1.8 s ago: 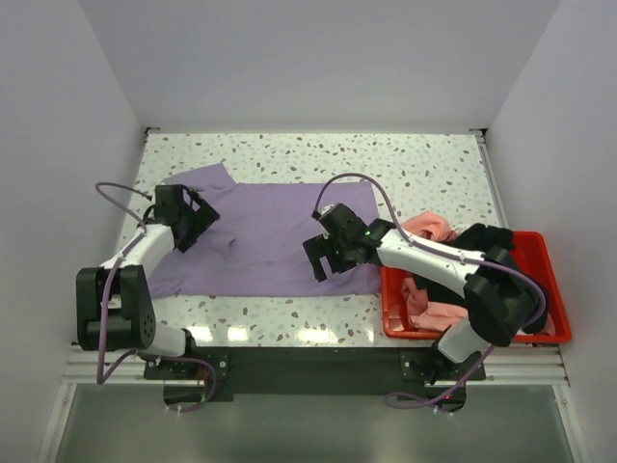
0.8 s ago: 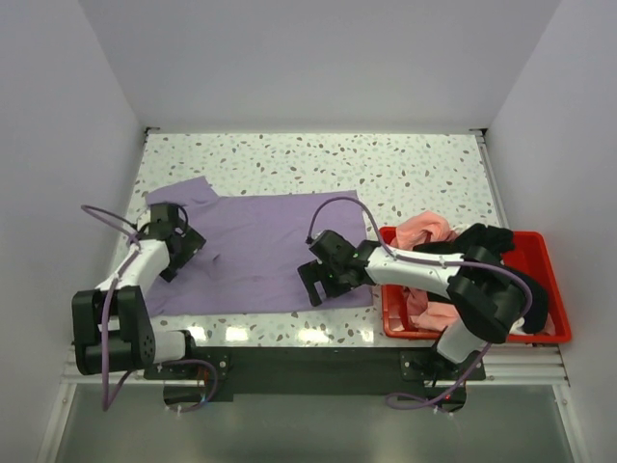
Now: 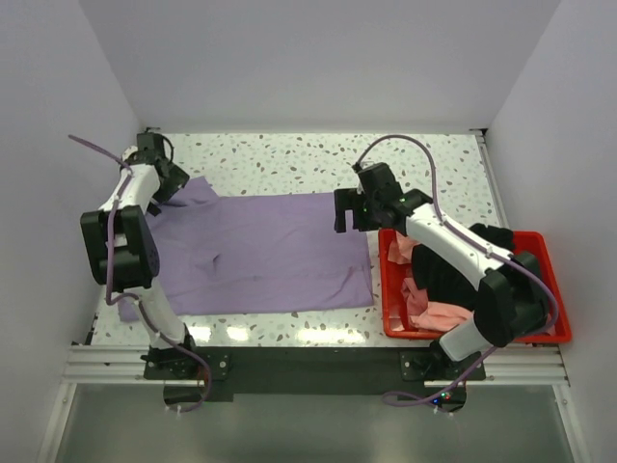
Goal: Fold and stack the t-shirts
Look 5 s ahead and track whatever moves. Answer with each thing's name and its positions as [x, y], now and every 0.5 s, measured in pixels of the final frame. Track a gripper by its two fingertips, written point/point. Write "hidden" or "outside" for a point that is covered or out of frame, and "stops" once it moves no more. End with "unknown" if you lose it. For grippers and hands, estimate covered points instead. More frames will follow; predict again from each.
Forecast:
purple t-shirt: [245, 253] [245, 253] [245, 253] [245, 253] [245, 253] [245, 253] [245, 254] [245, 254] [245, 255] [247, 261] [250, 268]
robot's left gripper: [160, 210]/[181, 187] [159, 198]/[179, 176] [161, 193]/[180, 173] [165, 194]/[174, 186] [170, 192]/[170, 192] [180, 199]/[180, 199] [181, 201]/[181, 201] [178, 196]/[178, 196] [175, 197]/[175, 197] [170, 219]/[170, 219] [160, 253]/[160, 253]
robot's right gripper: [336, 227]/[367, 224] [341, 227]/[372, 223] [344, 229]/[375, 226] [344, 231]/[375, 228] [342, 216]/[373, 214] [337, 185]/[364, 187] [341, 188]/[362, 190] [345, 188]/[357, 189] [353, 194]/[353, 194] [352, 205]/[352, 205] [369, 223]/[369, 223]

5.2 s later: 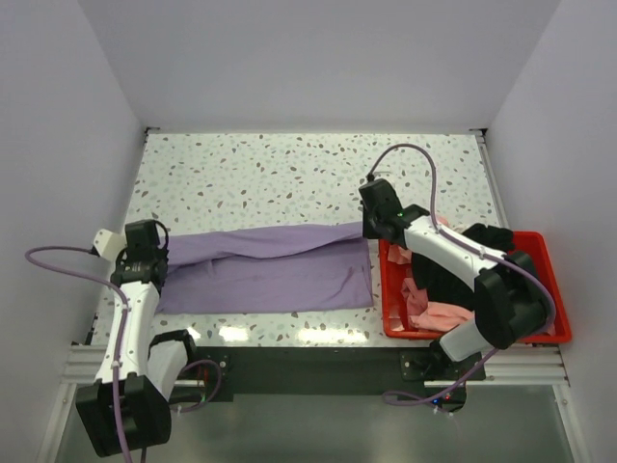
purple t-shirt: [251, 272] [250, 273] [249, 272] [249, 270] [250, 272] [250, 273] [250, 273] [252, 264] [288, 243] [297, 240] [298, 240]
robot's left gripper: [152, 262]/[152, 262] [146, 255]/[146, 255] [144, 235]/[144, 235] [146, 235]/[146, 235] [142, 279]/[145, 271] [134, 277]/[144, 243] [170, 273]/[189, 247] [183, 241]/[205, 219] [261, 170]/[284, 155] [297, 165]/[318, 152] [291, 148]/[315, 136]
robot's right gripper: [371, 229]/[371, 229] [370, 237]/[371, 237] [366, 236]/[367, 236] [365, 232]/[366, 232] [365, 249]/[369, 248] [335, 246]/[365, 241] [308, 260]/[336, 252] [316, 282]/[343, 273] [304, 342]/[325, 324] [284, 348]/[303, 327] [285, 264]/[312, 252]

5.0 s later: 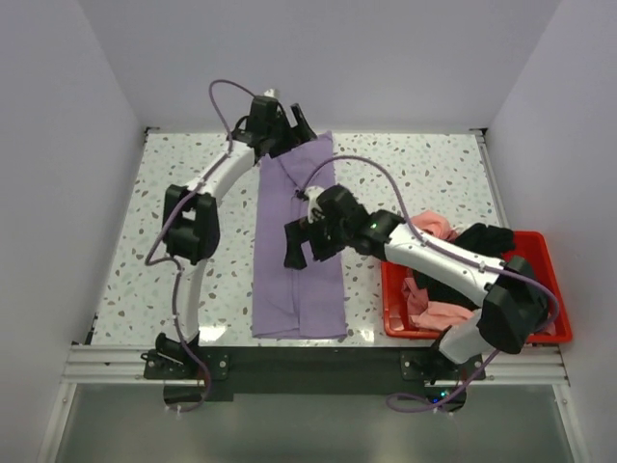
robot's left gripper: [291, 148]/[315, 136] [232, 217]/[260, 203] [217, 256]/[246, 241] [216, 261]/[244, 246] stops
robot's right gripper: [286, 264]/[312, 252] [305, 179]/[335, 179] [304, 166]/[323, 166] [306, 168]/[321, 168] [308, 171]/[314, 171] [307, 173]/[308, 173] [289, 183]/[289, 183] [279, 190]/[280, 189] [268, 192]/[275, 189] [247, 202]/[264, 192] [265, 165]/[292, 157]

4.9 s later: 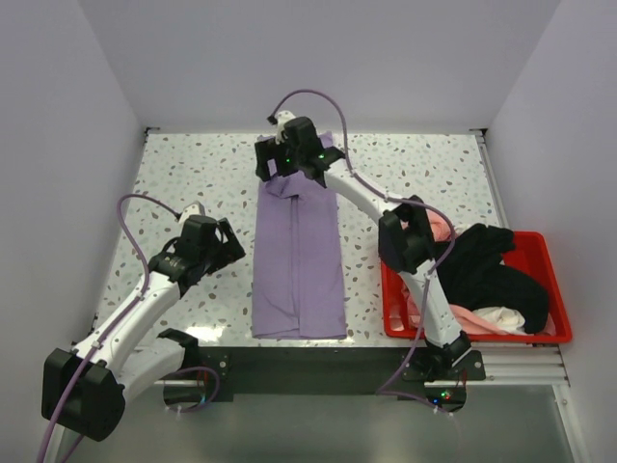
robot's left gripper: [212, 264]/[241, 249] [213, 265]/[242, 251] [213, 265]/[242, 251] [213, 265]/[243, 250] [214, 264]/[244, 249] [239, 214]/[268, 203] [275, 156]/[302, 156] [281, 167]/[292, 169] [284, 175]/[289, 176] [283, 179]/[283, 179] [269, 181]/[269, 181]
robot's right gripper: [258, 173]/[284, 163] [272, 163]/[297, 161] [266, 167]/[290, 166] [247, 164]/[270, 162] [231, 170]/[254, 166] [306, 145]/[337, 147] [347, 210]/[380, 209] [350, 212]/[384, 211] [350, 215]/[383, 214] stops

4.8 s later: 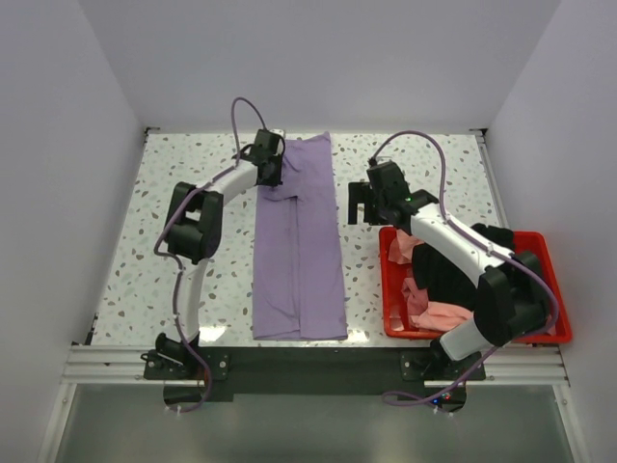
robot's left gripper: [275, 181]/[275, 181] [260, 180]/[260, 180] [243, 185]/[266, 182] [249, 161]/[277, 157] [247, 255]/[278, 248] [252, 326]/[275, 321] [252, 334]/[262, 331] [259, 334]/[259, 334] [257, 336]/[257, 336] stops
robot's right gripper: [352, 217]/[384, 216] [351, 219]/[384, 218] [351, 220]/[383, 219] [341, 222]/[372, 220] [323, 271]/[353, 263] [333, 315]/[363, 307] [331, 326]/[360, 317] [334, 336]/[356, 329] [335, 336]/[353, 331] [334, 330]/[348, 326] [339, 338]/[341, 338]

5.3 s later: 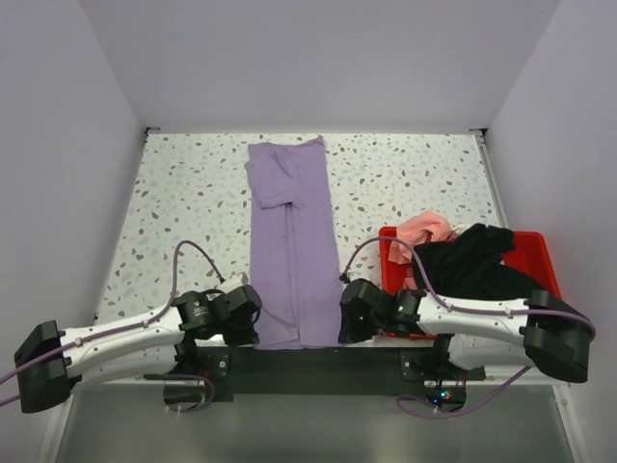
purple t-shirt: [293, 247] [292, 235] [292, 218] [291, 209] stops
robot's left gripper: [257, 340]/[257, 340] [267, 308]/[267, 308] [263, 251]/[263, 251] [257, 220]/[257, 220] [259, 217]/[259, 217] [258, 219]/[258, 219] [244, 214]/[272, 204] [233, 247]/[261, 235] [238, 271]/[260, 260] [251, 264]/[254, 263] [253, 266]/[253, 266]
robot's right gripper: [340, 340]/[340, 340] [328, 306]/[329, 306] [329, 250]/[330, 250] [324, 221]/[325, 221] [327, 216]/[328, 216] [328, 215]/[329, 215] [317, 207]/[334, 208] [325, 237]/[352, 236] [326, 258]/[353, 258] [325, 257]/[351, 257] [326, 261]/[347, 261]

